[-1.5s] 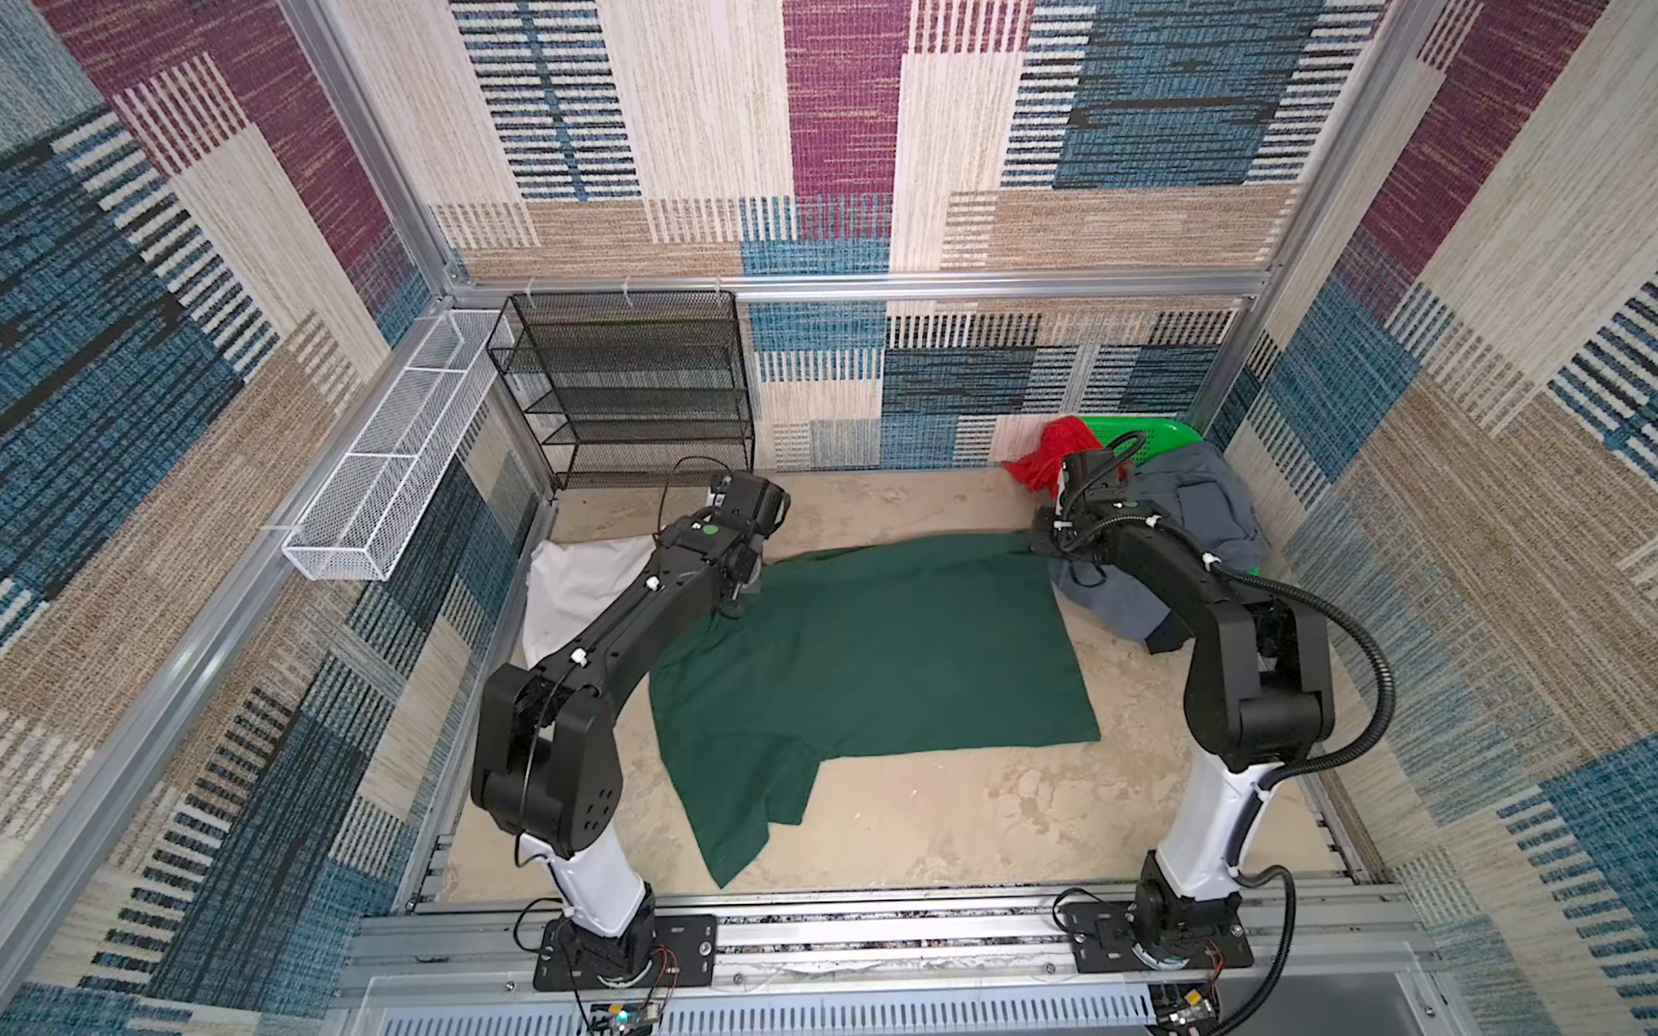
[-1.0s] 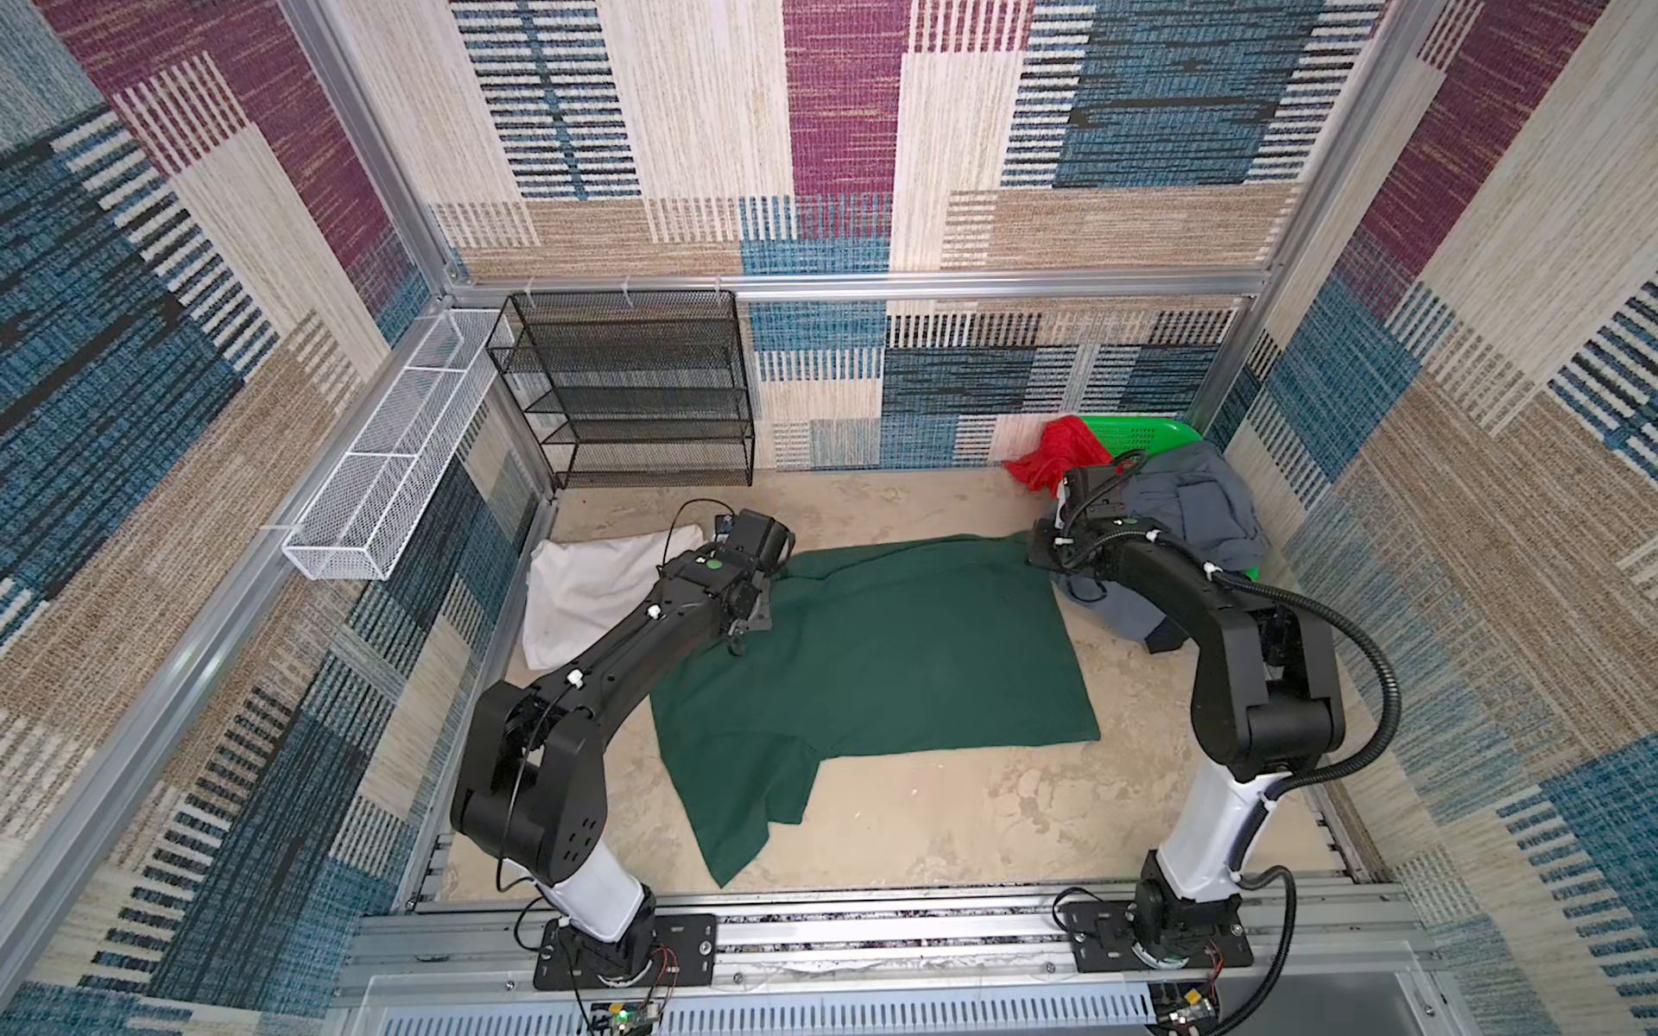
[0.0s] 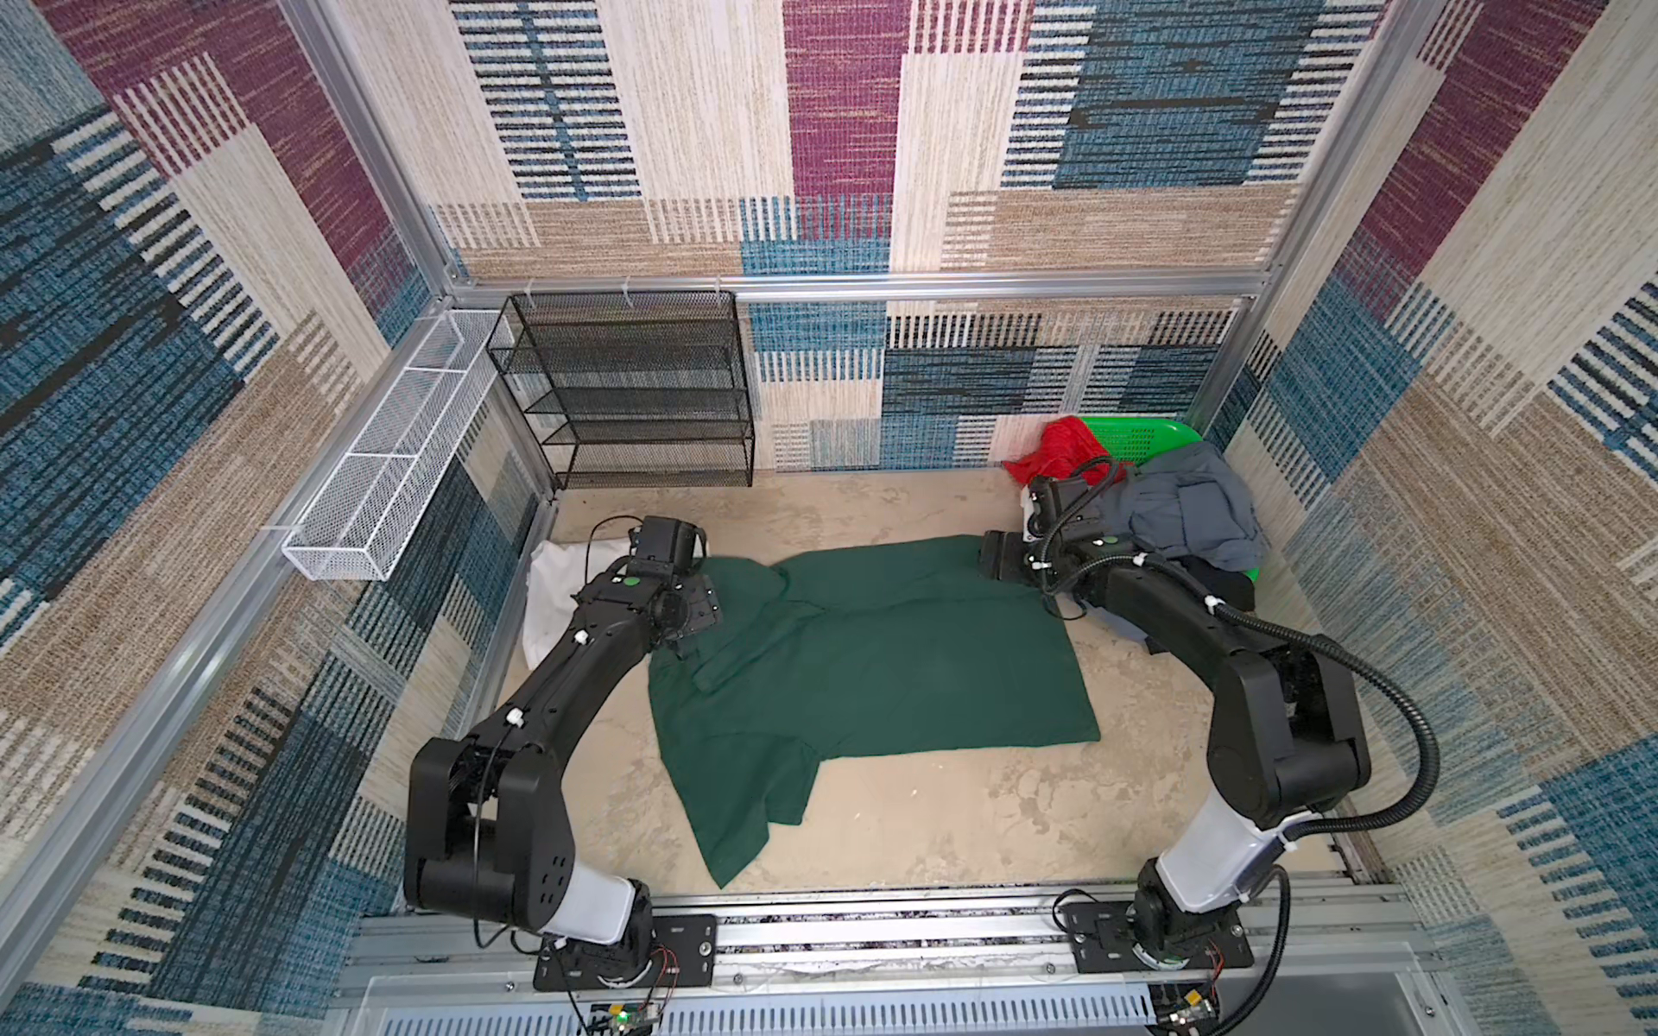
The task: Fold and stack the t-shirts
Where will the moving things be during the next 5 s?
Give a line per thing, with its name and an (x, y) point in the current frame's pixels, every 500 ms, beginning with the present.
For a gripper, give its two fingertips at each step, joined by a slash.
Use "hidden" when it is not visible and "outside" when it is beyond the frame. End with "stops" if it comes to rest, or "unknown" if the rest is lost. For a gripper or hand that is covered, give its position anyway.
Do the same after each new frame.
left gripper: (687, 650)/(718, 624) (692, 620)/(718, 598) (697, 590)/(718, 572) (697, 575)/(715, 557) (738, 640)/(767, 616) (764, 645)/(790, 609) (742, 617)/(759, 594) (741, 588)/(752, 573) (743, 569)/(754, 555) (722, 548)/(730, 540) (693, 546)/(702, 537)
right gripper: (985, 575)/(987, 536) (961, 579)/(964, 544) (937, 584)/(942, 551) (927, 585)/(933, 554) (925, 580)/(930, 549) (920, 583)/(925, 552) (907, 594)/(912, 561) (901, 601)/(907, 567) (901, 601)/(907, 567) (906, 606)/(912, 572) (915, 621)/(918, 589)

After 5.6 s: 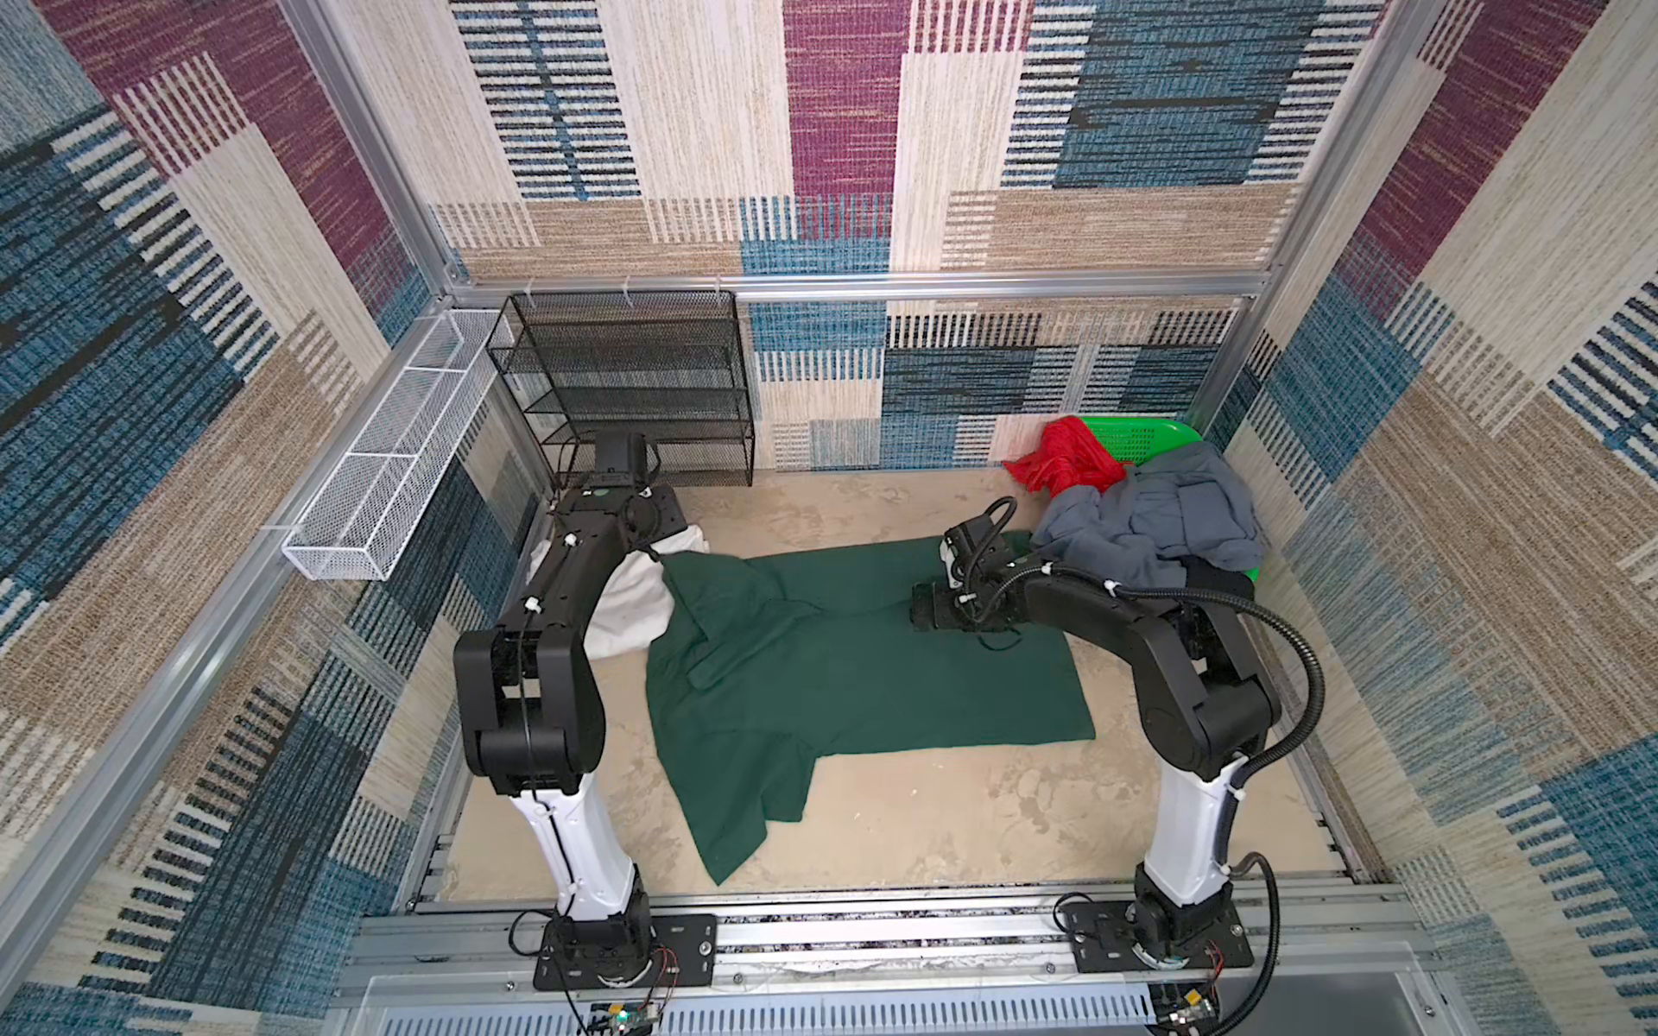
left gripper: (666, 539)/(684, 523) (694, 663)/(728, 627) (746, 650)/(777, 629) (764, 627)/(791, 612) (775, 616)/(800, 603) (787, 634)/(814, 621) (798, 666)/(832, 653) (789, 683)/(824, 664) (725, 657)/(755, 634) (705, 631)/(732, 607) (724, 615)/(740, 588)
right gripper: (915, 624)/(917, 593) (920, 622)/(922, 588) (935, 642)/(940, 609) (939, 644)/(944, 610) (943, 645)/(948, 611) (948, 646)/(953, 613) (951, 649)/(957, 617) (959, 660)/(964, 626) (984, 674)/(990, 640) (1017, 695)/(1027, 659) (1025, 702)/(1038, 666)

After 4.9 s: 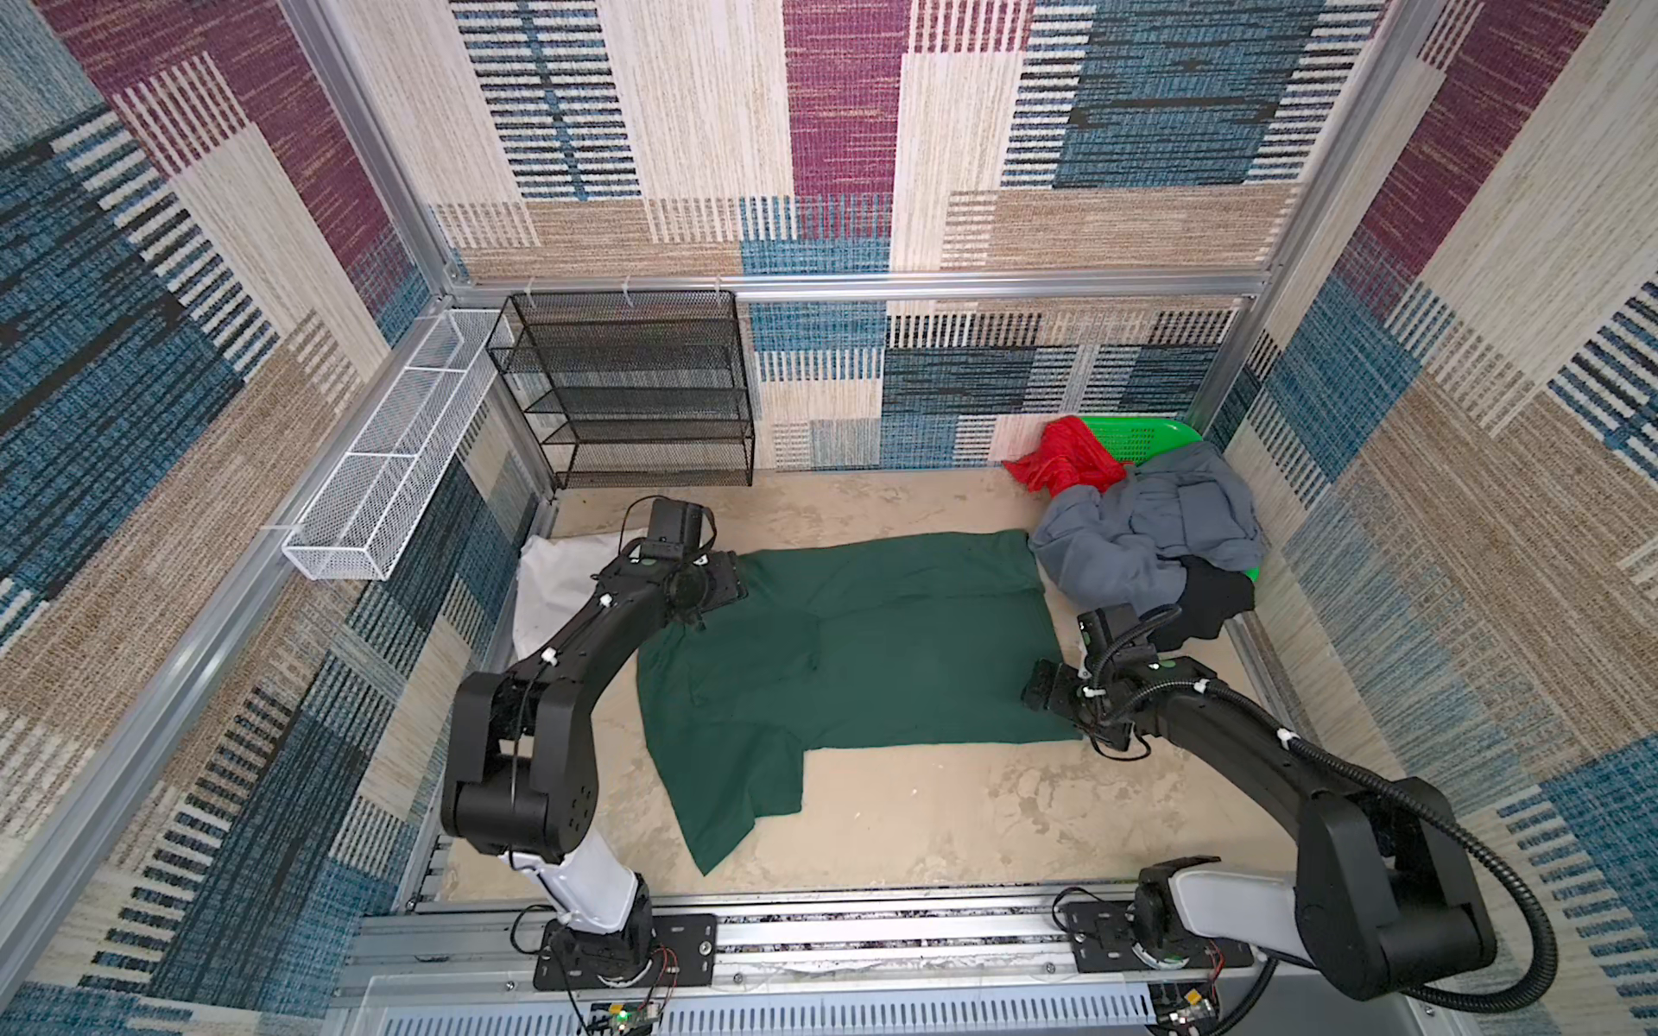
left gripper: (723, 606)/(741, 580) (734, 675)/(734, 635) (724, 751)/(722, 712) (721, 820)/(736, 783) (713, 829)/(734, 808) (714, 828)/(731, 813) (713, 807)/(728, 792) (724, 785)/(738, 772) (731, 764)/(743, 751) (721, 733)/(733, 720) (712, 703)/(722, 690)
right gripper: (1023, 702)/(1036, 666) (1032, 702)/(1048, 666) (1052, 715)/(1065, 681) (1054, 726)/(1065, 697) (1061, 719)/(1069, 697) (1061, 714)/(1069, 696) (1063, 714)/(1071, 696) (1058, 719)/(1065, 701) (1051, 711)/(1059, 693) (1049, 697)/(1055, 680) (1047, 684)/(1052, 668)

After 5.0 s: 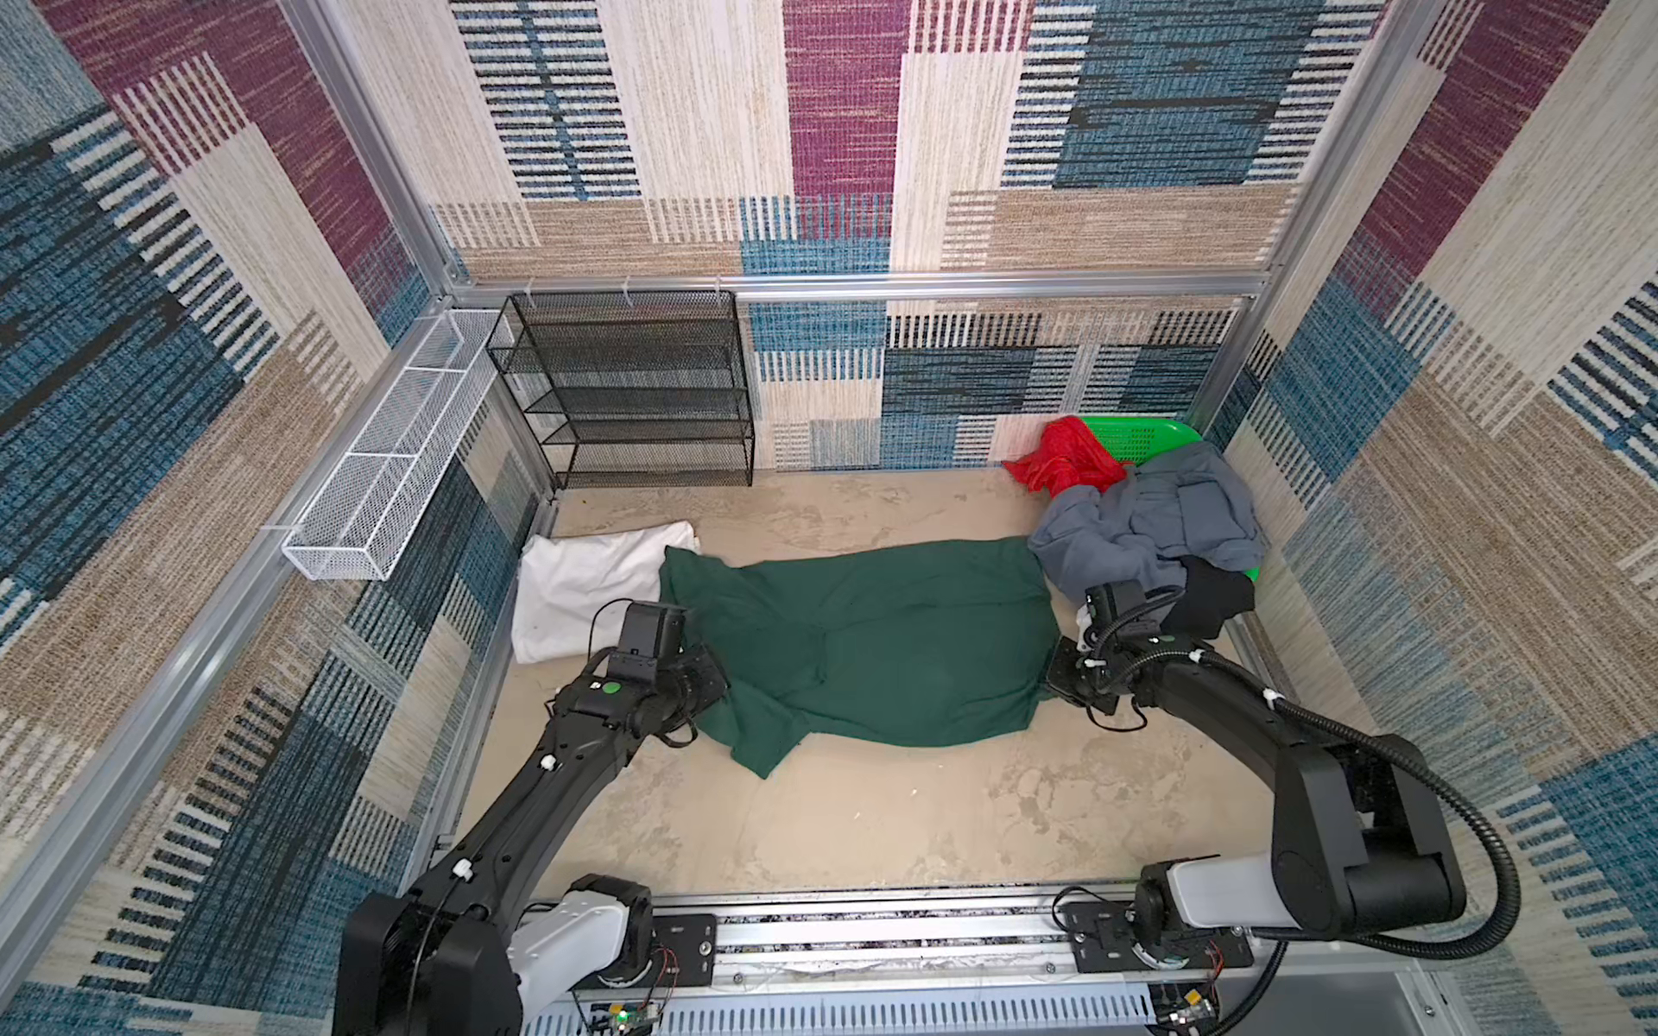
dark green t-shirt: (850, 645) (852, 642) (852, 633) (852, 625) (854, 631) (853, 627) (852, 617) stops
left gripper: (712, 704)/(723, 692) (708, 692)/(718, 679) (707, 660)/(718, 647) (702, 653)/(713, 640) (698, 674)/(709, 661) (703, 657)/(713, 644) (710, 632)/(721, 619) (716, 617)/(723, 601) (733, 595)/(725, 562) (746, 604)/(735, 566) (782, 710)/(799, 679)
right gripper: (1047, 684)/(1052, 668) (1052, 691)/(1057, 675) (1049, 667)/(1055, 652) (1059, 673)/(1064, 657) (1052, 684)/(1057, 671) (1051, 661)/(1056, 648) (1053, 631)/(1059, 618) (1053, 617)/(1059, 602) (1046, 593)/(1055, 566) (1025, 591)/(1039, 560) (985, 620)/(1000, 589)

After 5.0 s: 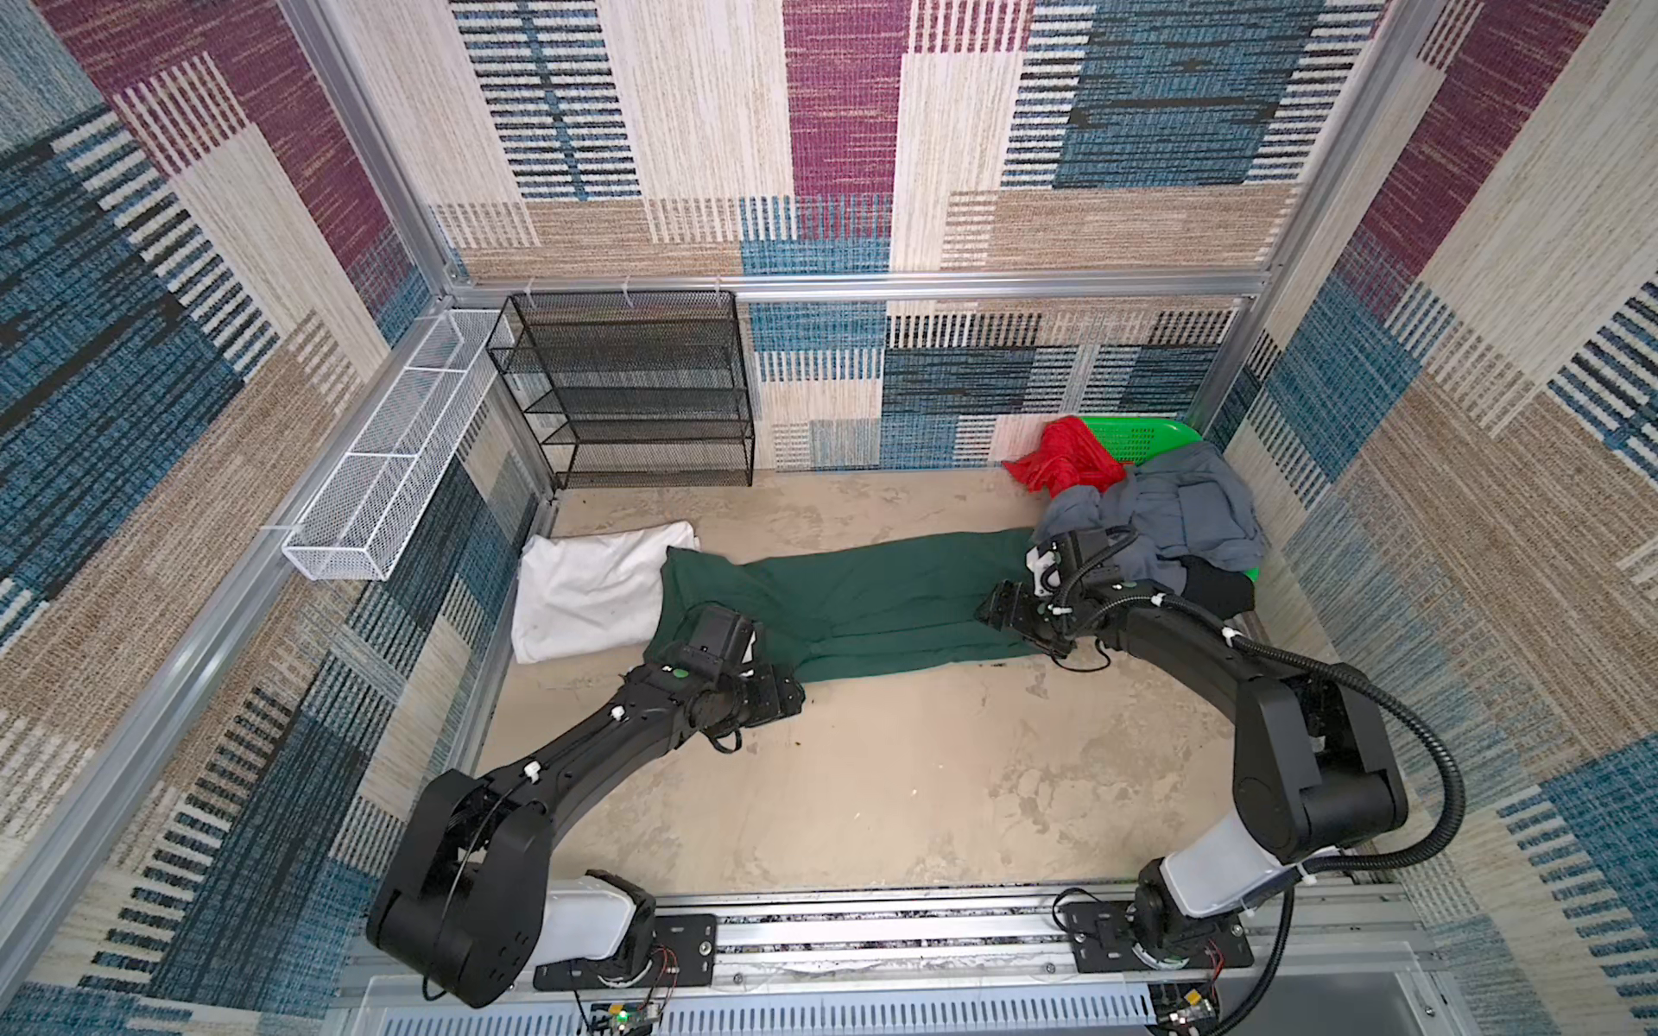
left gripper: (785, 717)/(803, 686) (769, 720)/(788, 699) (775, 697)/(790, 681) (777, 652)/(792, 642) (777, 623)/(793, 615) (777, 609)/(795, 601) (775, 603)/(793, 596) (773, 605)/(791, 597) (772, 606)/(790, 598) (776, 594)/(794, 582) (796, 575)/(805, 547)
right gripper: (982, 622)/(997, 591) (977, 627)/(992, 598) (979, 629)/(995, 601) (985, 633)/(1000, 605) (965, 637)/(978, 609) (918, 643)/(925, 616) (893, 651)/(896, 625) (903, 646)/(909, 629) (918, 638)/(926, 627) (934, 635)/(942, 625) (942, 639)/(950, 629)

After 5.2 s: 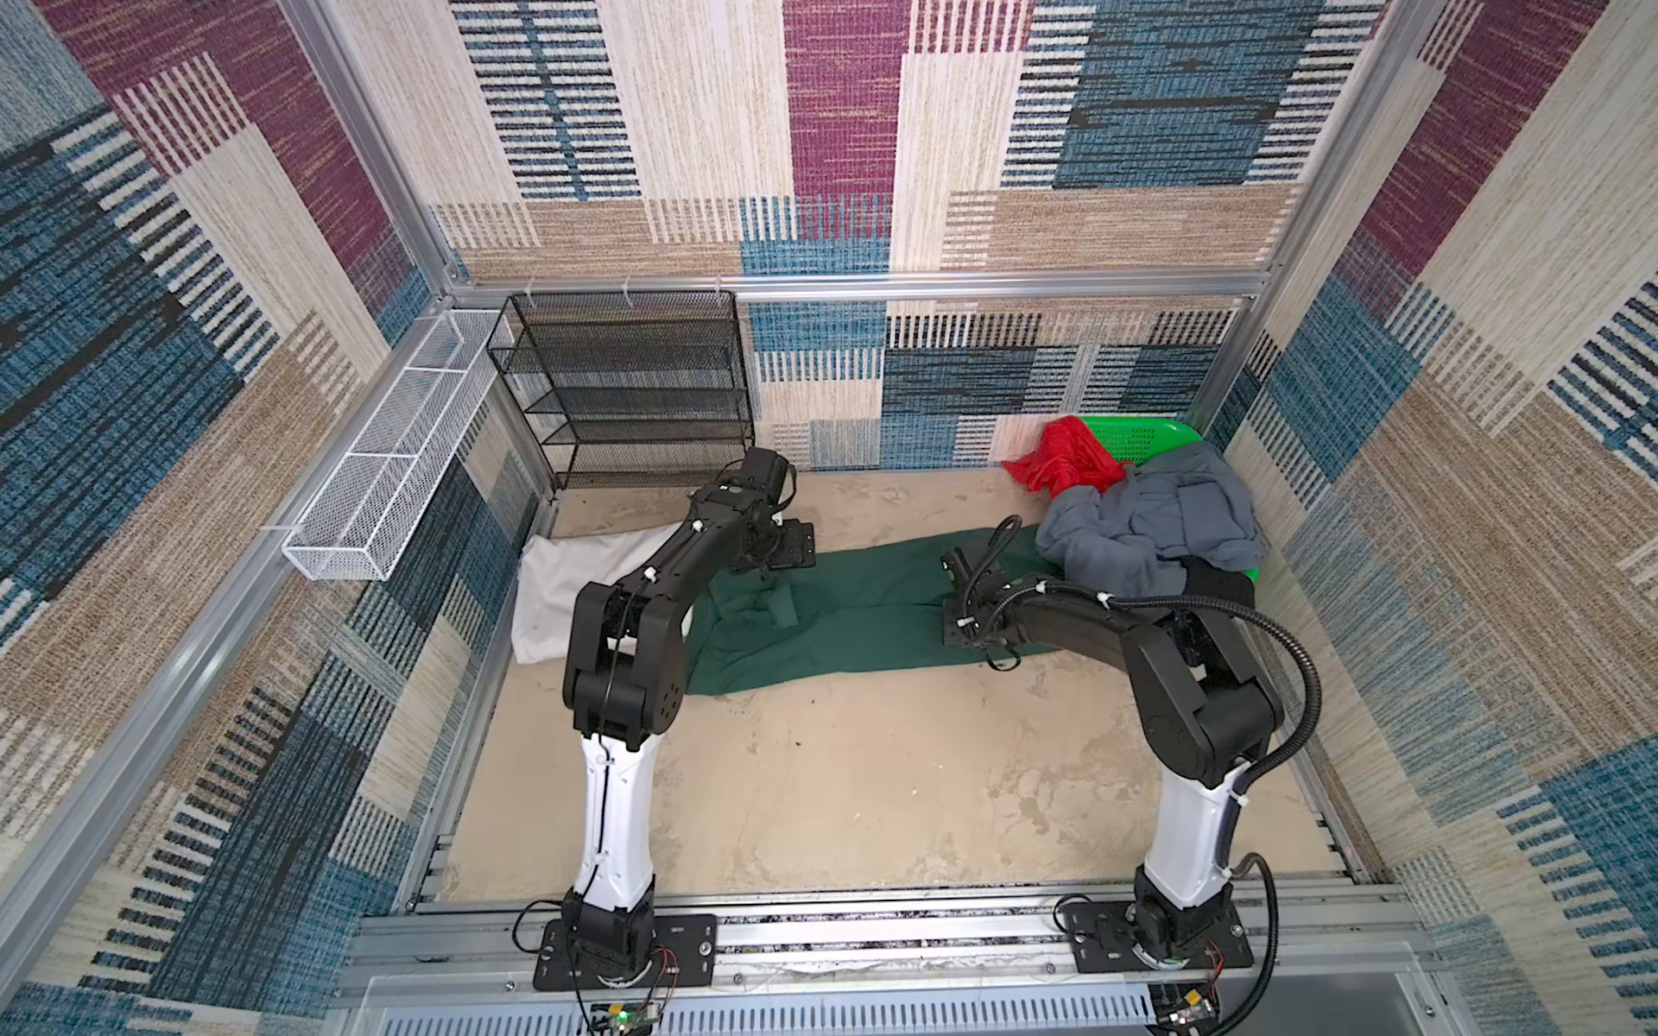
left gripper: (808, 567)/(811, 528) (743, 633)/(779, 620) (771, 649)/(810, 638) (764, 630)/(793, 618) (750, 609)/(773, 596) (728, 584)/(749, 571) (714, 663)/(751, 643) (710, 687)/(731, 675) (694, 686)/(712, 679) (684, 694)/(703, 687) (679, 702)/(697, 694)
right gripper: (943, 642)/(951, 632) (943, 645)/(951, 635) (946, 648)/(953, 637) (947, 649)/(955, 639) (948, 650)/(956, 640) (948, 650)/(956, 640) (950, 655)/(958, 644) (951, 660)/(958, 649) (958, 666)/(969, 655) (985, 659)/(1001, 658) (992, 647)/(1010, 650)

